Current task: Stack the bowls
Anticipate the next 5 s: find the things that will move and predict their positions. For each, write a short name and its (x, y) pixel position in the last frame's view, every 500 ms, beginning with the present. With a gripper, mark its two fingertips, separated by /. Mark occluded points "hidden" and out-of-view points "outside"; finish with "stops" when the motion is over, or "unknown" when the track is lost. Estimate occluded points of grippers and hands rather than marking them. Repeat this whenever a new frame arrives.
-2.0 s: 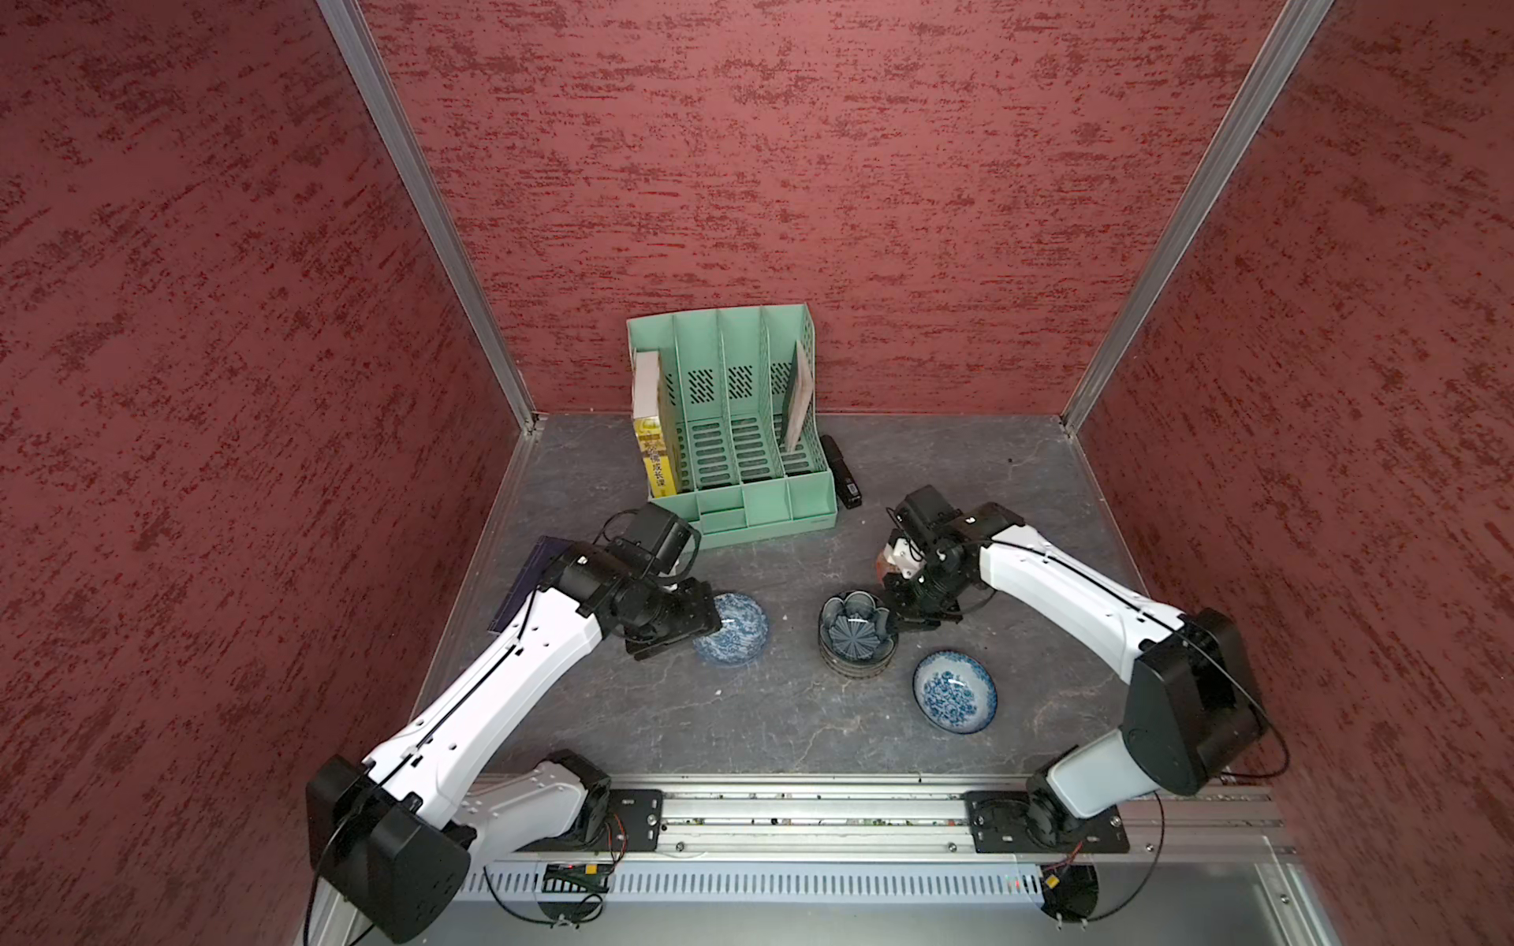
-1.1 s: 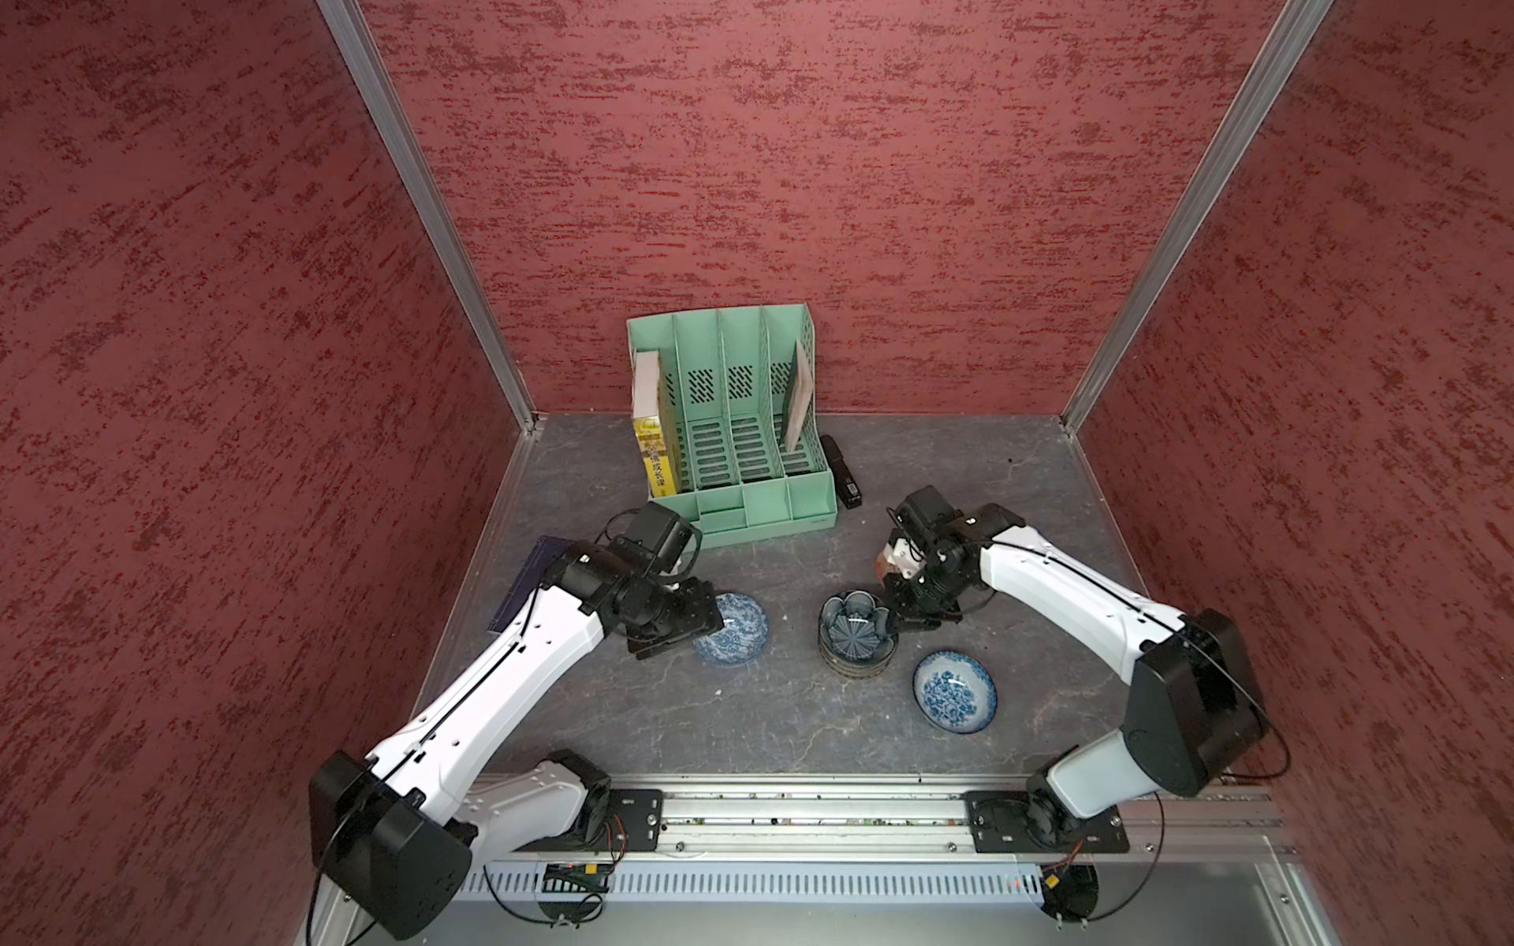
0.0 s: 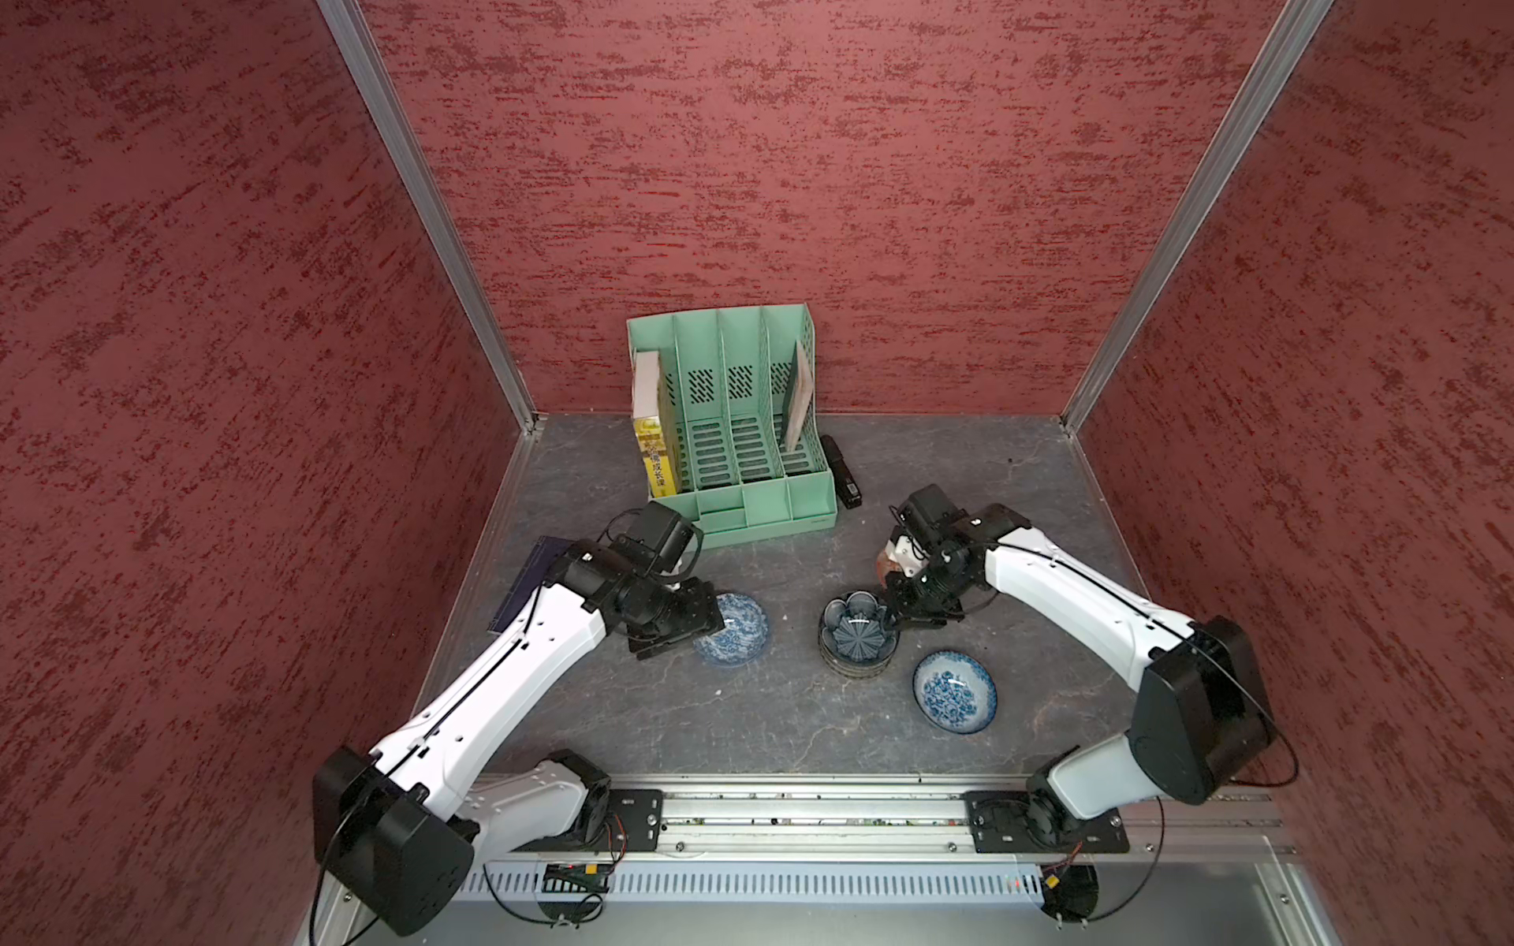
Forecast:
blue and white floral bowl: (953, 691) (953, 691) (953, 691) (953, 691) (953, 691) (953, 691) (953, 691) (953, 691) (953, 688) (952, 679) (945, 642)
robot's right gripper: (886, 626)/(898, 627) (891, 627)/(897, 627) (893, 628)/(897, 629) (890, 629)/(896, 630) (886, 631)/(905, 633) (939, 608)/(961, 612) (973, 656)/(1002, 667) (986, 696)/(1004, 706) (985, 704)/(997, 710) (982, 706)/(987, 709) (994, 666)/(999, 668)

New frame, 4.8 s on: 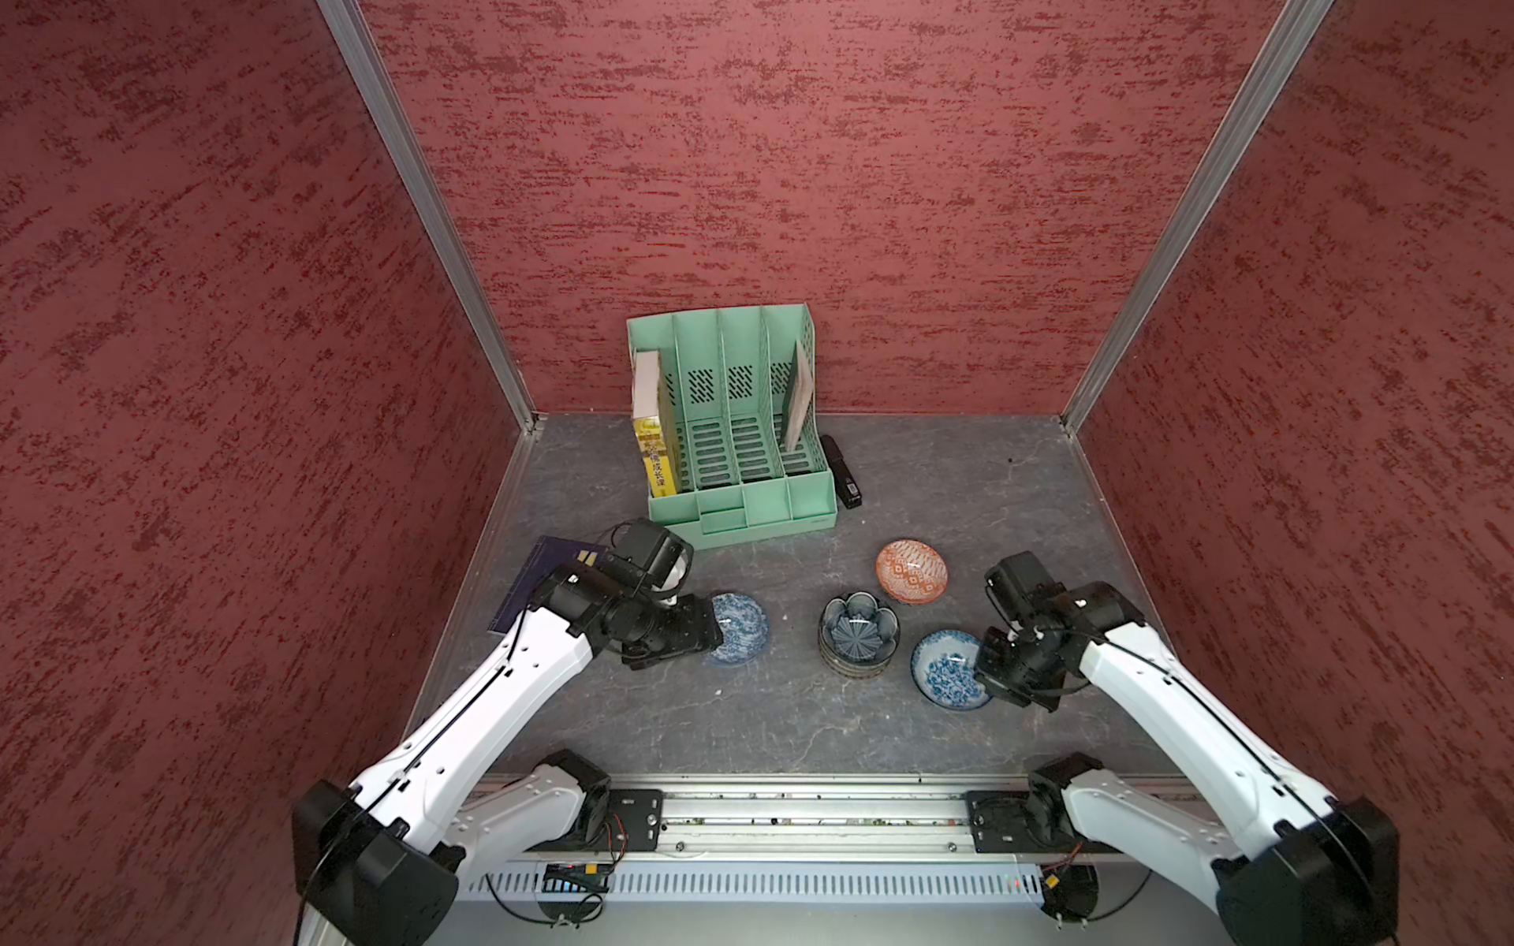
blue and white floral bowl: (953, 669) (927, 589) (804, 597) (778, 602) (772, 605) (754, 615) (740, 615) (734, 623) stops
robot's left gripper: (676, 651)/(721, 640) (693, 605)/(736, 592) (726, 587)/(755, 578) (721, 612)/(742, 608) (729, 616)/(737, 615) (720, 618)/(724, 617) (701, 623)/(704, 622) (699, 632)/(702, 631) stops
robot's right gripper: (989, 690)/(993, 692) (964, 603)/(969, 604) (835, 596)/(840, 596) (814, 599)/(818, 599) (811, 601)/(815, 601) (794, 595)/(822, 593) (854, 562)/(886, 564) (857, 573)/(888, 575) stops

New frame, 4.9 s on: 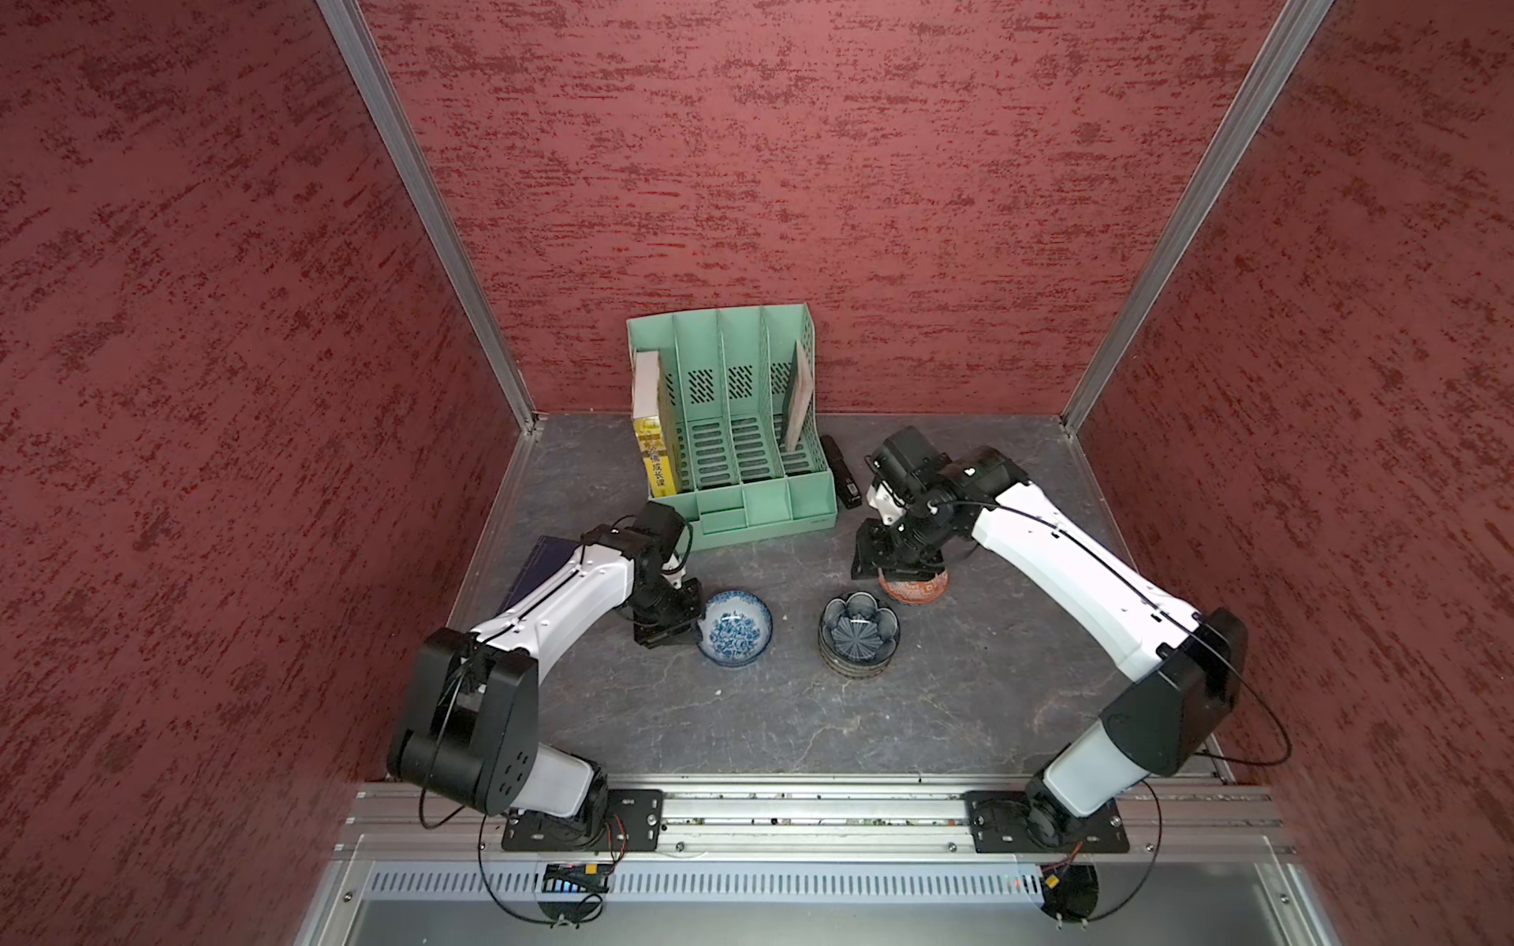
orange patterned bowl: (911, 570) (911, 570) (911, 570) (911, 570) (909, 567) (896, 546) (855, 546) (827, 565) (800, 583) (776, 595) (755, 598)
robot's left gripper: (699, 640)/(701, 639) (680, 645)/(711, 633) (667, 624)/(706, 608) (668, 636)/(704, 621) (668, 639)/(703, 625) (669, 618)/(706, 603) (697, 571)/(732, 557) (726, 585)/(753, 578) (731, 595)/(751, 591) (742, 594)/(745, 594) (709, 602)/(711, 601)
robot's right gripper: (855, 574)/(886, 576) (855, 573)/(891, 577) (921, 556)/(946, 565) (938, 581)/(952, 586) (939, 582)/(943, 584) (937, 550)/(940, 552) (882, 556)/(886, 556) (829, 588)/(833, 588) (823, 589)/(827, 589) (818, 591)/(821, 591) (811, 573)/(847, 571)

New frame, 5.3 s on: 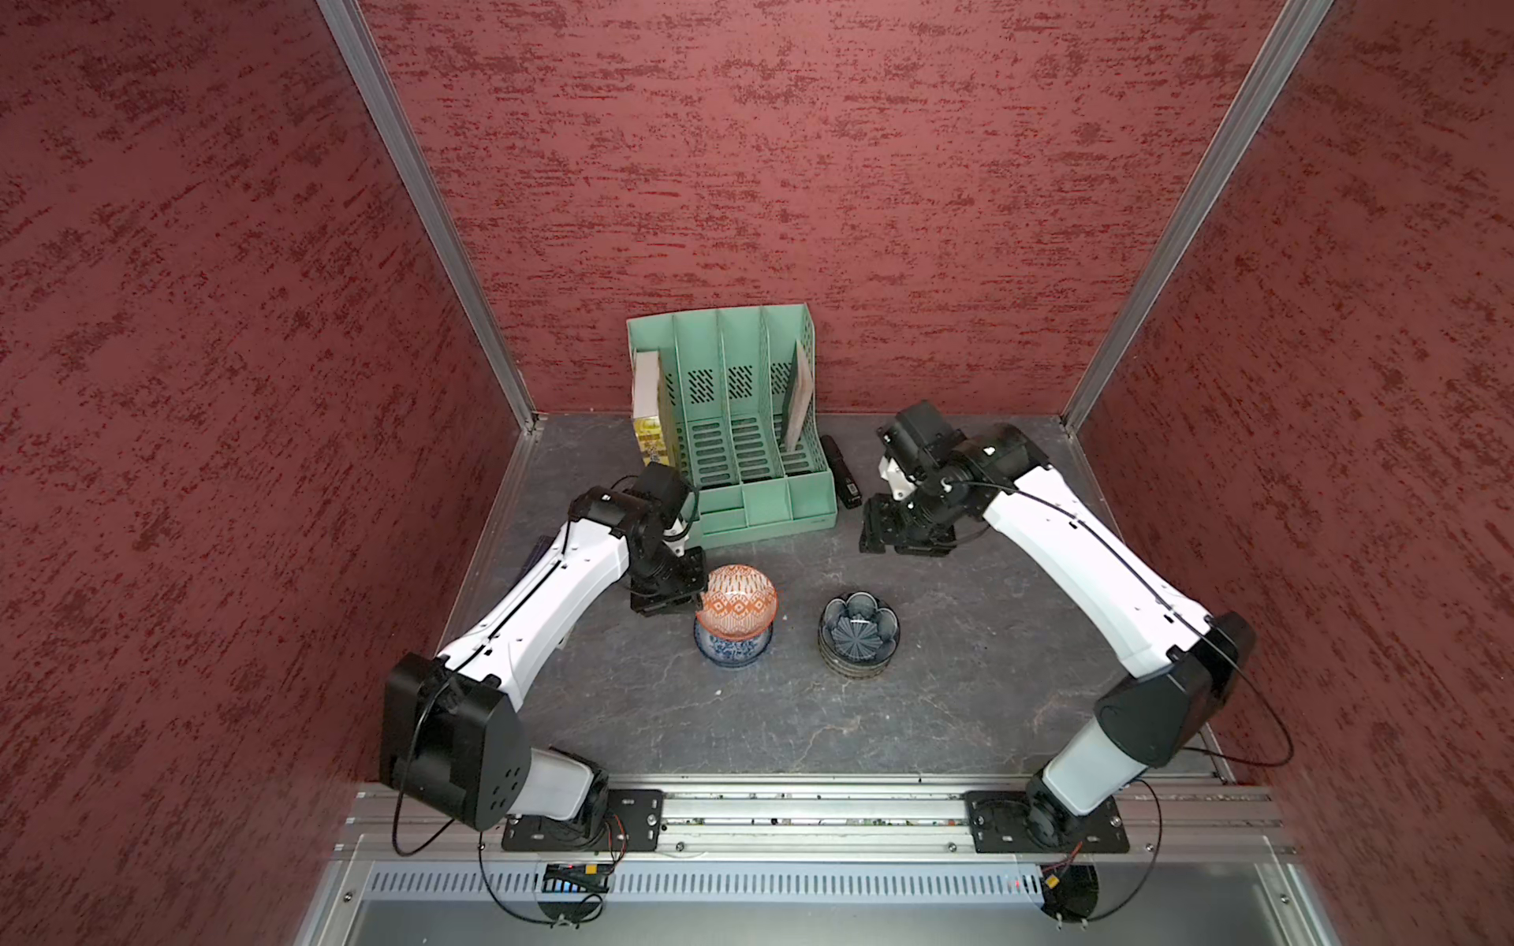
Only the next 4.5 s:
robot's left gripper: (697, 607)/(700, 607) (693, 609)/(695, 608) (695, 617)/(698, 616) (701, 626)/(704, 625) (699, 634)/(701, 633) (694, 634)/(705, 630) (597, 586)/(658, 565) (560, 560)/(615, 541) (593, 529)/(648, 525) unknown
robot's right gripper: (864, 546)/(901, 549) (909, 556)/(946, 562) (907, 557)/(944, 563) (905, 557)/(942, 563) (903, 564)/(940, 571) (900, 566)/(937, 573) (964, 562)/(1028, 573) (984, 536)/(1037, 547) (977, 530)/(1033, 538) unknown

